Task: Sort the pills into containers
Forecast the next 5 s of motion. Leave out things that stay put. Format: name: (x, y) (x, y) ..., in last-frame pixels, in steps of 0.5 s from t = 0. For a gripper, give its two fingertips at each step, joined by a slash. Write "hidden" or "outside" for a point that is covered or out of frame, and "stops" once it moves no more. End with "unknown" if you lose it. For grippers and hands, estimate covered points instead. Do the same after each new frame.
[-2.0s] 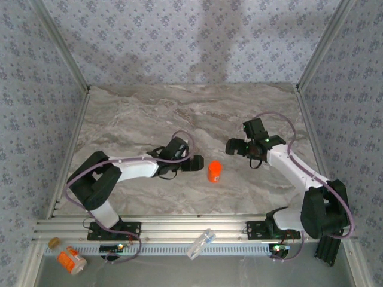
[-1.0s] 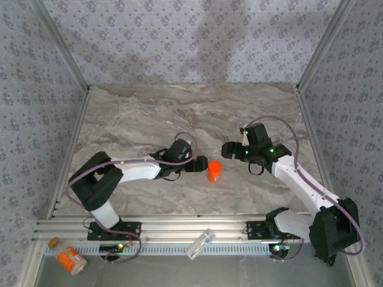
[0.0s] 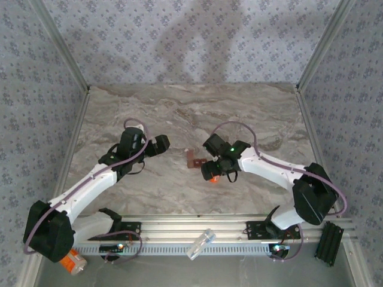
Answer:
orange pill bottle: (214, 173) (210, 171) (202, 143) (193, 109) (195, 113) (191, 116) (184, 120) (183, 123) (183, 126) (186, 126) (185, 122)
robot's left gripper: (149, 147)/(166, 140) (148, 147)/(165, 141) (144, 136)/(154, 121) (155, 108)/(166, 94) (165, 122)/(181, 132) (172, 116)/(185, 130) (179, 117)/(189, 130) (181, 120)/(188, 130) (183, 123)/(189, 132) stops
robot's right gripper: (208, 174)/(225, 168) (209, 173)/(219, 170) (189, 132)/(200, 130) (194, 107)/(204, 107) (201, 106)/(211, 106) (191, 113)/(200, 113) (181, 118)/(189, 119) (179, 122)/(187, 122) (179, 124)/(187, 124) (185, 123)/(191, 125) (185, 122)/(191, 125)

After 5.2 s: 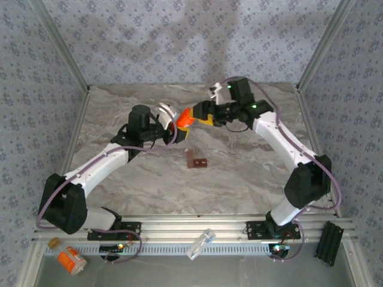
orange pill bottle: (183, 120) (183, 118) (187, 116) (188, 116) (188, 116) (188, 114) (191, 116) (191, 117) stops
orange bottle cap: (188, 113) (188, 111) (192, 109) (193, 109) (193, 109) (194, 107) (196, 110) (197, 111) stops
robot's left gripper: (182, 121)/(189, 129) (180, 118)/(187, 127) (184, 116)/(191, 124) (186, 116)/(192, 125) (186, 116)/(192, 124) (187, 115)/(194, 124) (188, 116)/(194, 125) stops
robot's right gripper: (190, 115)/(200, 120) (208, 101)/(220, 108) (195, 105)/(206, 111) (191, 107)/(200, 112) (191, 107)/(198, 111) (193, 108)/(198, 108) (201, 100)/(210, 105) (191, 102)/(200, 109) (192, 106)/(198, 110) (192, 110)/(198, 109) (198, 100)/(207, 106)

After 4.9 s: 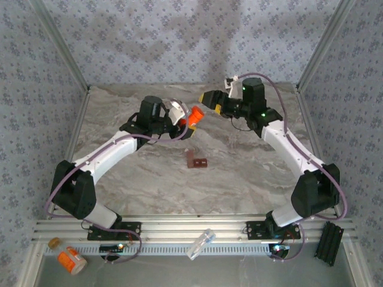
robot's right gripper: (200, 99)/(209, 105) (191, 107)/(199, 113) (194, 112)/(200, 116) (196, 112)/(201, 113) (207, 97)/(215, 105) (195, 109)/(204, 116) (195, 110)/(201, 114) (195, 113)/(201, 112) (202, 105)/(211, 112) (193, 108)/(201, 114) (196, 110)/(200, 113)

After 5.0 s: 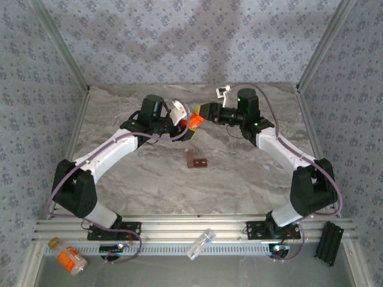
robot's right gripper: (196, 110)/(200, 113) (205, 107)/(212, 111) (205, 105)/(216, 114) (197, 111)/(206, 118) (195, 112)/(199, 114) (199, 109)/(205, 112) (206, 108)/(215, 117) (197, 110)/(205, 118) (197, 111)/(202, 114) (200, 116)/(206, 118) (199, 106)/(209, 115)

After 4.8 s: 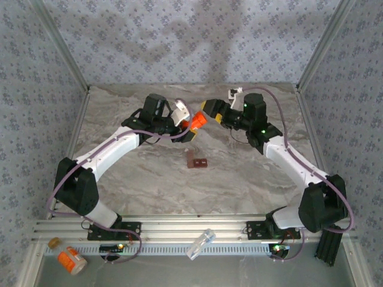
robot's right gripper: (202, 106)/(210, 113) (197, 110)/(206, 118) (197, 111)/(203, 116) (196, 113)/(201, 114) (208, 107)/(218, 114) (201, 110)/(212, 118) (198, 112)/(204, 117) (198, 115)/(202, 115) (207, 107)/(216, 115) (202, 108)/(211, 118) (199, 112)/(205, 118)

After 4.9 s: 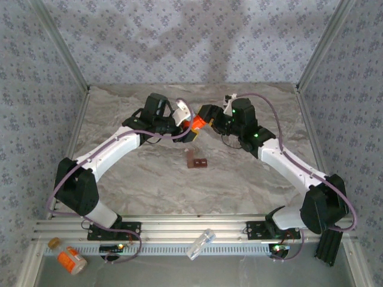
orange pill bottle: (196, 123) (196, 124) (196, 124) (196, 124) (195, 124) (190, 126) (186, 129) (183, 133) (180, 138) (177, 144) (177, 151)
orange bottle cap: (202, 118) (202, 119) (203, 119) (203, 119) hidden hidden (241, 164) stops
robot's left gripper: (193, 124)/(198, 133) (194, 124)/(198, 133) (194, 124)/(199, 133) (195, 124)/(199, 133) (194, 124)/(198, 133) (189, 129)/(194, 137) (184, 130)/(191, 138) (183, 132)/(189, 140) (177, 137)/(184, 145) (173, 147)/(181, 154) (173, 156)/(180, 162)
robot's right gripper: (199, 112)/(205, 118) (200, 113)/(205, 116) (202, 113)/(204, 114) (206, 111)/(209, 112) (221, 112)/(228, 114) (236, 149)/(246, 152) (235, 159)/(248, 162) (234, 154)/(250, 158) (232, 144)/(253, 147) (221, 145)/(240, 147) (210, 154)/(227, 154)

